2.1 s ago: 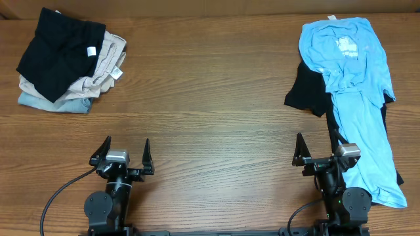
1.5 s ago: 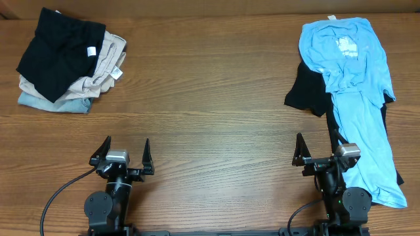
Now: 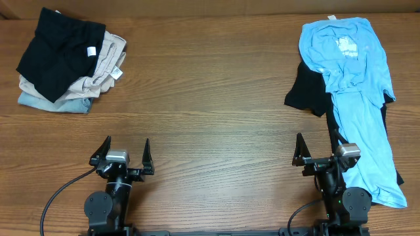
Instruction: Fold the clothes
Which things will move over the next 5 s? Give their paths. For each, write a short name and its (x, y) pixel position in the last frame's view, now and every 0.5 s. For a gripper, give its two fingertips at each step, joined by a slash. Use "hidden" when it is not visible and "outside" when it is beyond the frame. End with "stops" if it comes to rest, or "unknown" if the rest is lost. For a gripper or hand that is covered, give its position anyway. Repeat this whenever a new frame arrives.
robot's left gripper: (110, 138)/(146, 140) (111, 138)/(146, 140) (111, 138)/(146, 140) (111, 138)/(146, 140) (108, 135)/(144, 137) (89, 134)/(132, 136) (83, 108)/(126, 108) (102, 99)/(138, 100) (103, 96)/(138, 96) stops
robot's right gripper: (298, 135)/(332, 131) (298, 135)/(332, 131) (298, 135)/(332, 131) (298, 135)/(332, 131) (301, 132)/(336, 128) (325, 121)/(366, 120) (334, 58)/(379, 61) (330, 46)/(361, 51) (320, 76)/(337, 78) (320, 81)/(331, 81) (322, 80)/(335, 81)

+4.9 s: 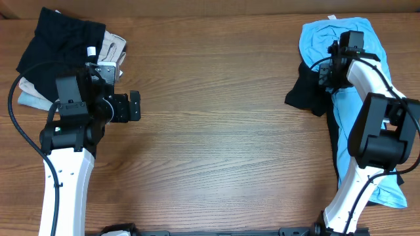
light blue T-shirt: (356, 105) (356, 105) (356, 105) (356, 105) (356, 105) (356, 105) (356, 106) (348, 109) (305, 115) (271, 134) (264, 138)
robot's left gripper: (104, 96)/(138, 96) (104, 96)/(138, 96) (104, 96)/(138, 97) (104, 97)/(138, 98) (104, 97)/(138, 97) (104, 96)/(137, 97) (100, 89)/(134, 90) (73, 81)/(113, 78) (33, 96)/(73, 85) (39, 93)/(79, 83) (108, 71)/(143, 77)
robot's right gripper: (323, 80)/(333, 81) (320, 78)/(335, 79) (327, 71)/(340, 74) (331, 75)/(334, 76) (329, 73)/(337, 75) (327, 78)/(330, 78) (335, 66)/(335, 66) (291, 35)/(291, 35) (161, 102)/(162, 101) (153, 108)/(168, 95) (243, 49)/(271, 46)

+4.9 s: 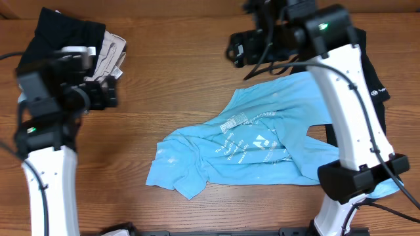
light blue T-shirt: (264, 138) (261, 138) (261, 138) (261, 138) (256, 137) (235, 130) (220, 124) (209, 119) stops
black T-shirt with white logo: (346, 108) (346, 108) (346, 108) (346, 108) (346, 108) (346, 108) (346, 108) (346, 108) (347, 108) (354, 107) (371, 110)
robot's left gripper: (84, 78)/(120, 79) (209, 65)/(232, 82) (237, 72)/(254, 87) (236, 85)/(248, 96) (238, 91)/(241, 94) (194, 60)/(194, 60) (121, 43)/(139, 45) (121, 34)/(145, 36) (141, 35)/(165, 38) (141, 36)/(166, 40) (133, 30)/(161, 35)
robot's right gripper: (231, 55)/(258, 51) (302, 35)/(332, 41) (308, 37)/(338, 44) (309, 37)/(339, 44) (309, 37)/(339, 44) (310, 37)/(338, 43) (281, 50)/(307, 53) (284, 80)/(308, 84) (308, 103)/(328, 111) (353, 95)/(370, 107) (390, 59)/(411, 83)

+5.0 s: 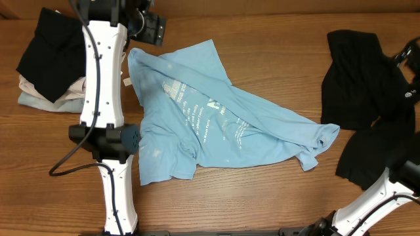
light blue T-shirt: (209, 119) (209, 119) (209, 119) (209, 119) (209, 119) (209, 119) (211, 119) (230, 109) stops
robot's left gripper: (133, 30)/(161, 35) (117, 20)/(151, 22) (125, 34)/(156, 35) (127, 37)/(157, 38) (127, 36)/(157, 37) (127, 36)/(157, 37) (126, 33)/(157, 34) (115, 15)/(148, 16) (101, 9)/(137, 9) (77, 34)/(120, 31) (86, 86)/(128, 79)
robot's right gripper: (390, 59)/(411, 83) (371, 71)/(392, 93) (329, 130)/(342, 144) (322, 141)/(331, 153) (322, 136)/(330, 146) (315, 137)/(320, 143) (330, 119)/(331, 120) (358, 49)/(359, 50) (346, 38)/(353, 43) (353, 26)/(381, 47) (345, 66)/(374, 87)

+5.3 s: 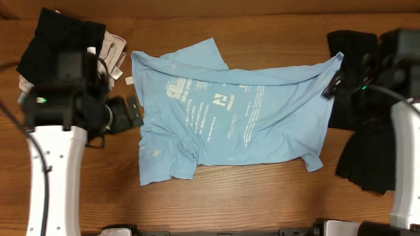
light blue T-shirt: (228, 111) (228, 111) (228, 111) (228, 111) (228, 110) (230, 107) (232, 104) (232, 102) (232, 103) (229, 102) (223, 100)
robot's left gripper: (102, 132)/(138, 118) (123, 165)/(151, 149) (137, 184)/(157, 169) (135, 185)/(152, 172) (141, 175)/(141, 175) (120, 119)/(120, 119) (87, 112)/(87, 112) (85, 111)/(86, 110) (86, 111)/(86, 111) (82, 108)/(82, 108) (70, 110)/(71, 110)
robot's right gripper: (320, 96)/(349, 114) (295, 133)/(319, 150) (294, 135)/(317, 151) (295, 135)/(318, 150) (298, 141)/(322, 157) (297, 150)/(320, 166) (295, 155)/(314, 170) (290, 164)/(306, 177) (299, 171)/(303, 174) (321, 159)/(321, 159) (354, 137)/(355, 137)

